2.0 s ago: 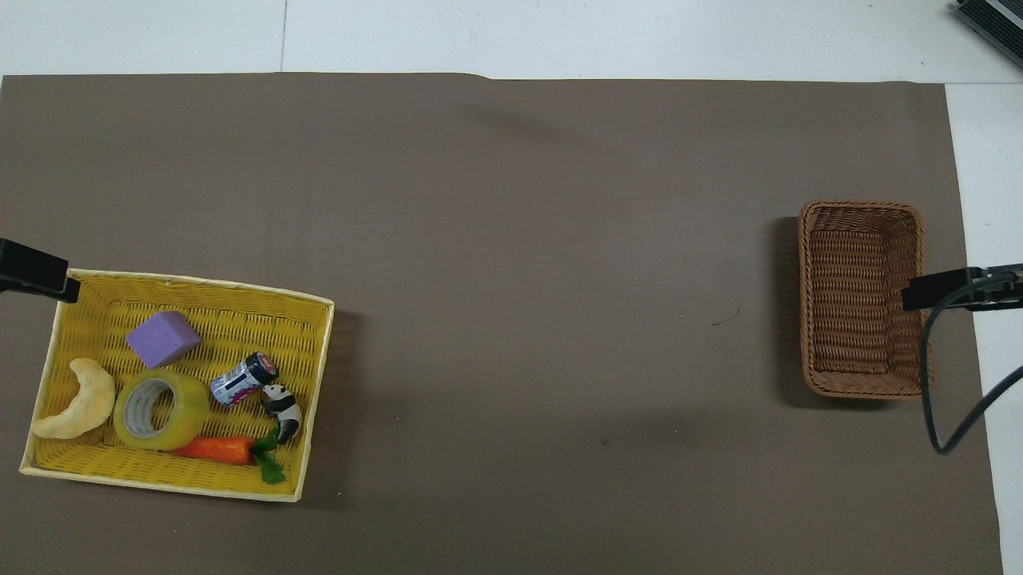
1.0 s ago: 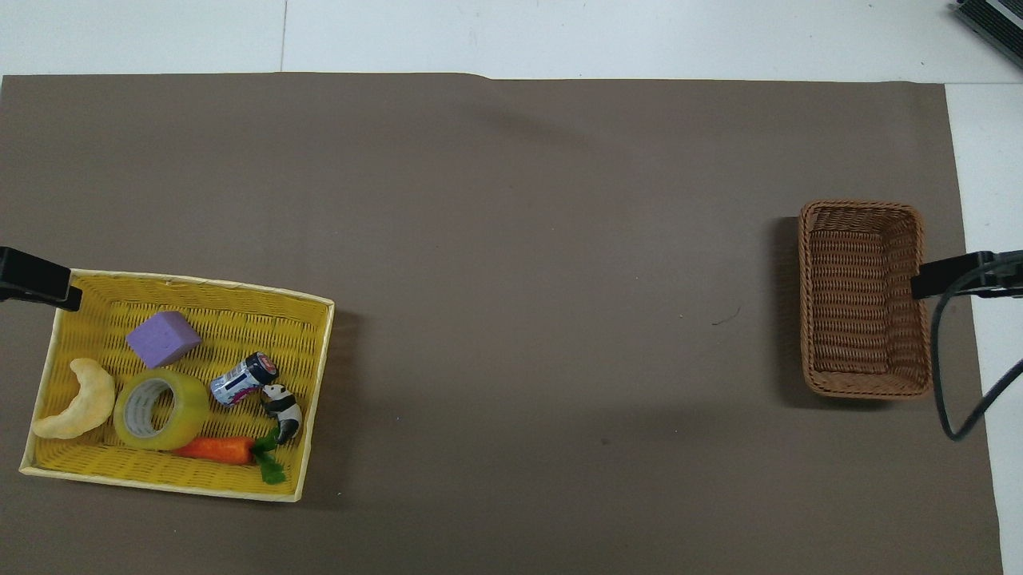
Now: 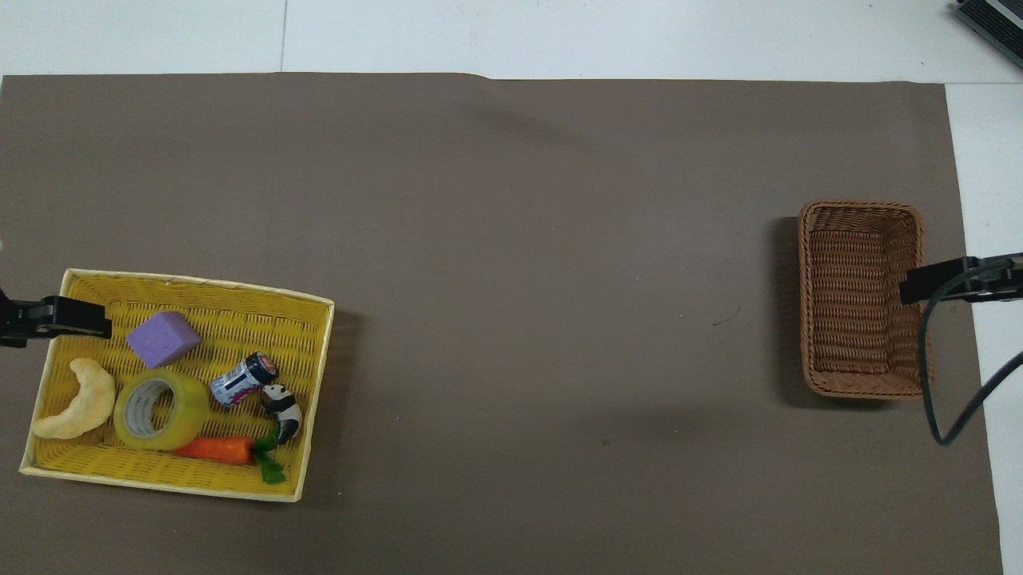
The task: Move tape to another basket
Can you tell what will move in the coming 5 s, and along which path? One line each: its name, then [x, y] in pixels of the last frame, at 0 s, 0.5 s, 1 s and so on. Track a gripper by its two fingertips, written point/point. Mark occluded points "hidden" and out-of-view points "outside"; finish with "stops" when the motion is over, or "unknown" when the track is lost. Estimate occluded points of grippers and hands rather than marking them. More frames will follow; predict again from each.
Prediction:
yellow tape roll: [161, 410] [161, 410] [161, 410] [159, 416] [128, 387] [135, 322] [264, 314] [362, 337] [452, 348] [488, 349] [507, 354]
robot's left gripper: [102, 327]/[22, 335] [102, 365]/[33, 375] [131, 399]/[79, 406] [146, 415]/[130, 415] [96, 392]/[83, 392] [112, 334]/[96, 337] [245, 325]/[229, 330] [347, 345]/[332, 350] [431, 355]/[416, 359] [468, 356]/[452, 359] [477, 350]/[443, 358]
robot's right gripper: [1003, 289]/[911, 292] [1001, 291]/[909, 294] [991, 295]/[900, 298] [984, 298]/[894, 302] [915, 312]/[839, 312] [773, 341]/[703, 321] [629, 351]/[566, 314] [530, 351]/[480, 301] [511, 355]/[459, 321] [519, 361]/[475, 342] [517, 369]/[512, 368]

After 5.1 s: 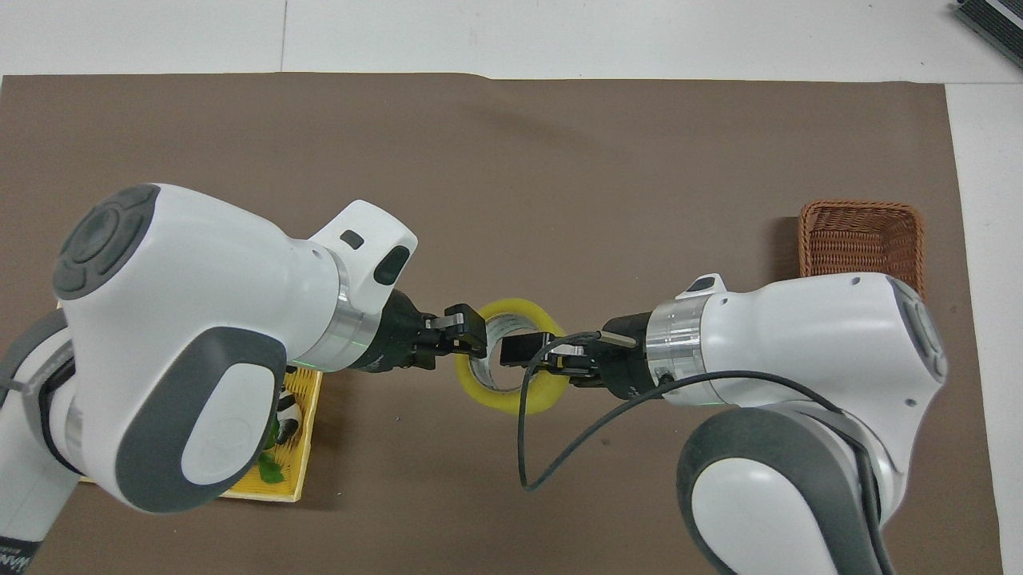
yellow tape roll: [511, 356] [567, 349] [729, 325] [813, 301] [845, 281] [867, 289] stops
robot's left gripper: [478, 344]/[434, 356] [404, 316]/[340, 348] [283, 305]/[211, 331] [121, 309]/[35, 319] [91, 291]/outside stops
robot's right gripper: [525, 367]/[525, 367] [571, 360]/[571, 360] [733, 337]/[733, 337] [862, 309]/[862, 309] [851, 278]/[851, 278] [867, 293]/[867, 293] [861, 297]/[861, 297] [871, 296]/[852, 297] [910, 245]/[871, 247] [921, 199]/[856, 208] [884, 218]/[807, 220]

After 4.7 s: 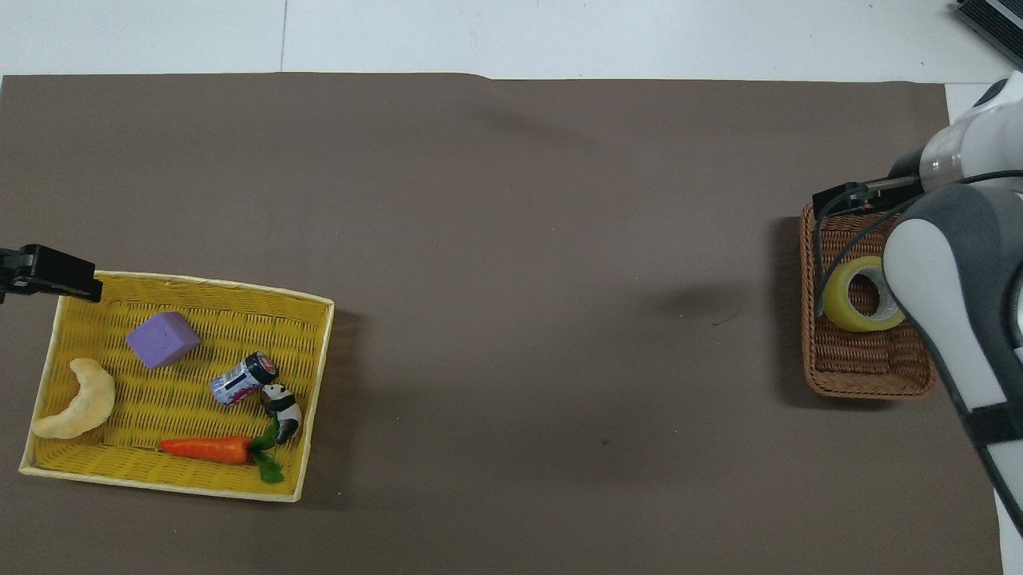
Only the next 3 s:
robot's right gripper: [892, 202]/[821, 210] [924, 242]/[840, 241] [1016, 295]/[915, 293] outside/[927, 306] outside/[934, 309] outside/[927, 318] outside/[927, 318]

